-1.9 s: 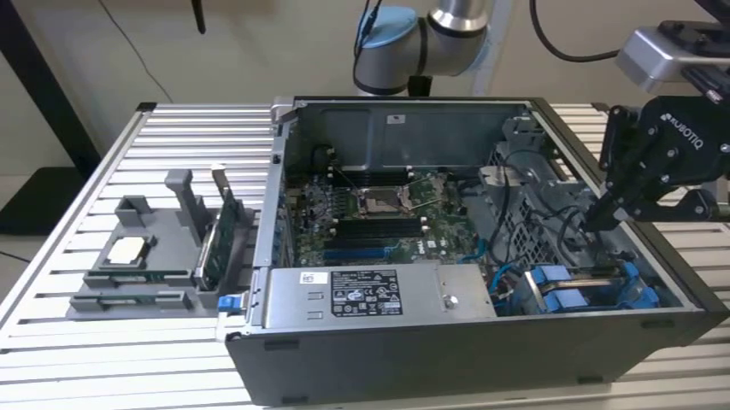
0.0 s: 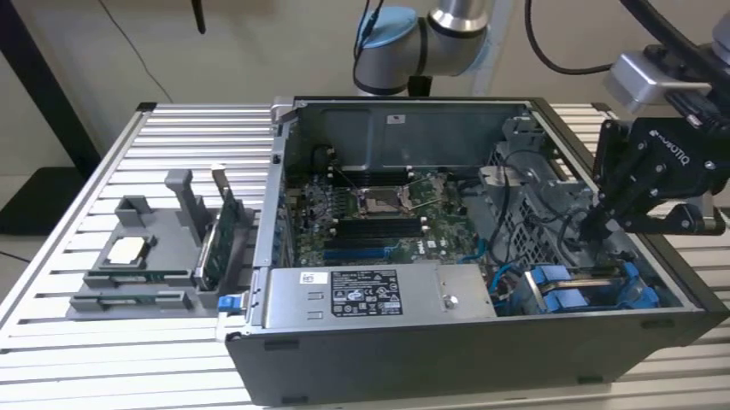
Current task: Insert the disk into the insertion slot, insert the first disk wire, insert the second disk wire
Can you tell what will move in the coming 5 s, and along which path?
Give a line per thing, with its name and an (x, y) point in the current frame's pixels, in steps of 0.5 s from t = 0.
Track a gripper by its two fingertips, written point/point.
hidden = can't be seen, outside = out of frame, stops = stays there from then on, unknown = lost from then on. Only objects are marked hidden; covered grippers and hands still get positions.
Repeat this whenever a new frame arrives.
gripper: (590, 229)/(593, 234) (587, 235)/(589, 240) (586, 238)/(588, 243) (585, 238)/(588, 243) (585, 238)/(588, 243) (585, 241)/(588, 246) (585, 244)/(587, 248) stops

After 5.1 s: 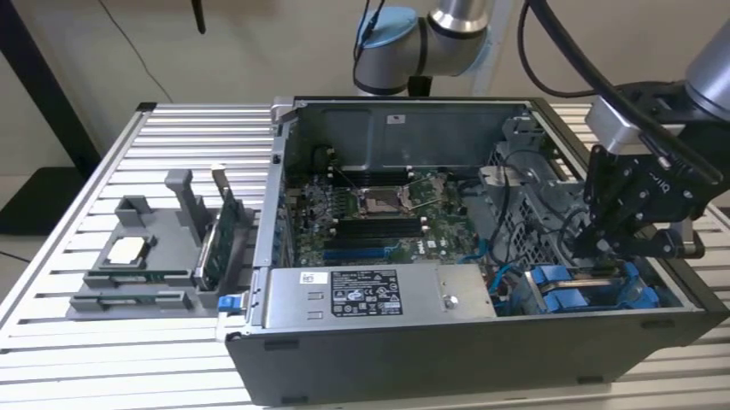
gripper: (583, 247)/(586, 252) (583, 248)/(586, 252) (583, 248)/(585, 253) (583, 249)/(585, 254) (585, 248)/(588, 252) (590, 250)/(593, 255) (593, 256)/(596, 260) (594, 257)/(597, 262) (593, 259)/(595, 264) (592, 260)/(595, 266) (596, 249)/(603, 260)

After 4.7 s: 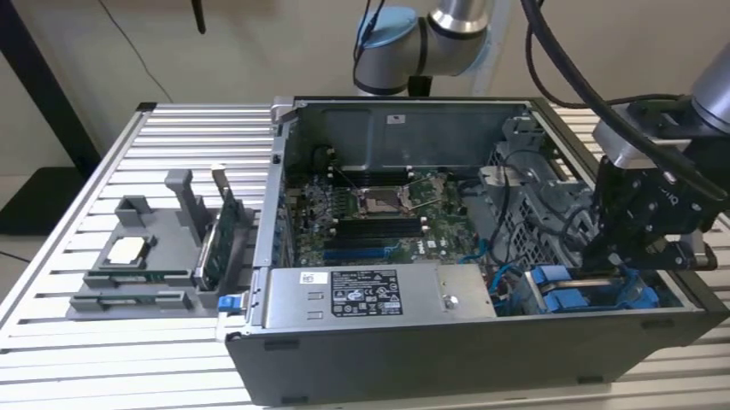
gripper: (592, 255)/(598, 266) (598, 247)/(604, 258) (598, 246)/(605, 257) (601, 238)/(607, 249) (605, 227)/(612, 239) (600, 220)/(606, 232) (589, 222)/(595, 234) stops

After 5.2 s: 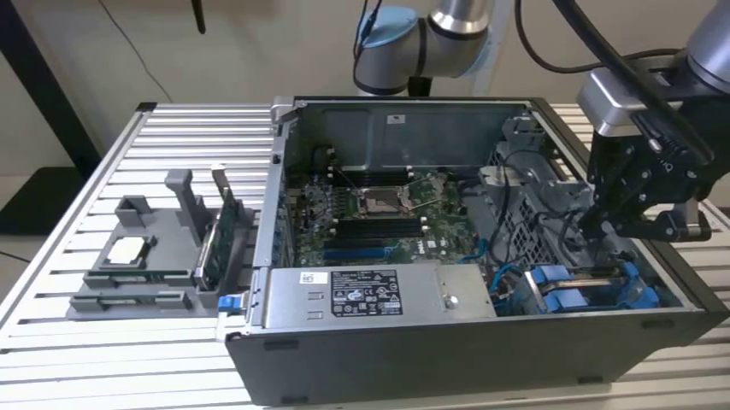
gripper: (588, 228)/(591, 233) (590, 231)/(592, 236) (591, 239)/(593, 243) (588, 245)/(591, 250) (591, 251)/(593, 256) (595, 259)/(597, 264) (594, 260)/(597, 265) (585, 260)/(588, 264) (579, 251)/(582, 256) stops

